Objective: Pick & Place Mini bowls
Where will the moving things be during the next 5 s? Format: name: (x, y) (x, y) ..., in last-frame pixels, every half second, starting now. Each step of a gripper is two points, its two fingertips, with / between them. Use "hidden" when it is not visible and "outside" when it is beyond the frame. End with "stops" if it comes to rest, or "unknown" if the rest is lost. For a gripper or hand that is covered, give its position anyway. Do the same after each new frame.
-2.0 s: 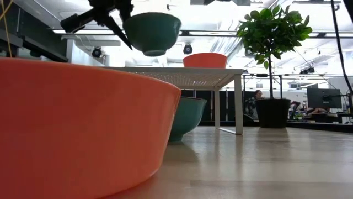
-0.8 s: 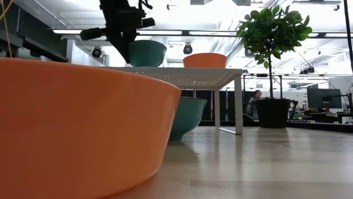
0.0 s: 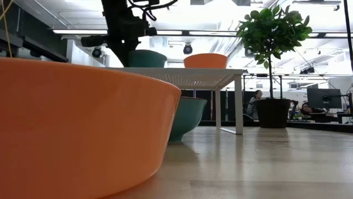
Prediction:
robot's left gripper: (128, 70)/(127, 70) (130, 70)/(121, 72) (137, 48)/(129, 50) (128, 46)/(119, 47) (101, 30)/(92, 30) (76, 18)/(66, 19) (68, 28)/(57, 29) (55, 33)/(45, 35) (51, 33)/(41, 34) stops
robot's right gripper: outside outside outside outside outside outside (205, 37)/(195, 44) (192, 71)/(182, 73) (184, 72)/(174, 74) (191, 113)/(182, 110) (186, 116)/(182, 114)

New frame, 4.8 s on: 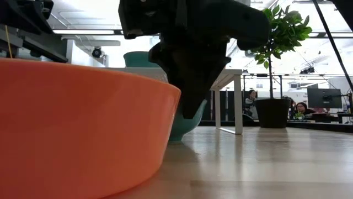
teal ceramic bowl: (173, 118) (173, 114) (168, 69) (161, 23) (159, 10) (157, 14) (155, 29) (150, 40) (144, 47) (143, 49) (143, 51)
robot's right gripper: (188, 117)/(180, 114) (183, 110)/(183, 110) (180, 63)/(180, 63) (170, 5)/(170, 5) outside (168, 16)/(168, 16) (167, 39)/(167, 39) (165, 41)/(165, 41) (161, 52)/(161, 52) (159, 51)/(159, 51) (160, 52)/(158, 51)

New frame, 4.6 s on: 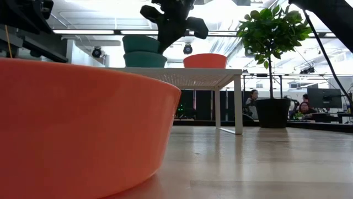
robot's right gripper: (159, 51)/(159, 51) (158, 51)/(156, 50) (158, 50)/(153, 48) (157, 49)/(152, 46) (158, 48)/(153, 46) (159, 48)/(154, 45) (167, 33)/(163, 32) (157, 14)/(156, 16) (150, 26)/(150, 26) (165, 17)/(165, 17) (154, 29)/(154, 29)

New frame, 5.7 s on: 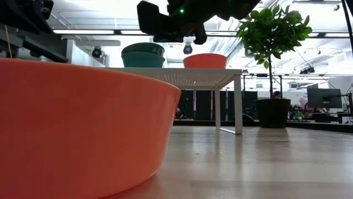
robot's right gripper: (154, 40)/(154, 40) (151, 41)/(151, 41) (149, 43)/(149, 43) (147, 36)/(147, 36) (145, 14)/(145, 14) outside outside outside outside outside outside

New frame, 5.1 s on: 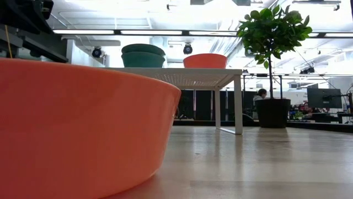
orange plastic bowl: (72, 128) (72, 128) (72, 128) (72, 128) (87, 113) (125, 75) (162, 36) (198, 20) (205, 22) (206, 40) (206, 46)
robot's right gripper: outside outside (217, 16)/(171, 16) (207, 101)/(152, 80) (191, 121)/(162, 110) (161, 103)/(160, 102) (189, 44)/(189, 44) (212, 5)/(212, 5) (212, 21)/(212, 21) (213, 34)/(213, 34) (212, 45)/(212, 45)

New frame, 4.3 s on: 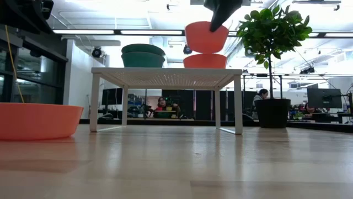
orange plastic bowl: (206, 37) (206, 43) (205, 50) (205, 56) stops
robot's left gripper: (49, 32)/(39, 33) (49, 32)/(39, 33) (49, 32)/(39, 33) (49, 32)/(39, 33) (49, 32)/(39, 33) (49, 32)/(39, 33) (49, 32)/(39, 33) (49, 32)/(39, 33) (49, 32)/(39, 33) (44, 22)/(31, 20) (9, 42)/outside
robot's right gripper: (212, 32)/(212, 32) (212, 42)/(212, 42) (212, 48)/(212, 48) (214, 54)/(213, 54) (214, 54)/(210, 55) (213, 44)/(209, 45) (227, 0)/(223, 5) outside outside outside outside

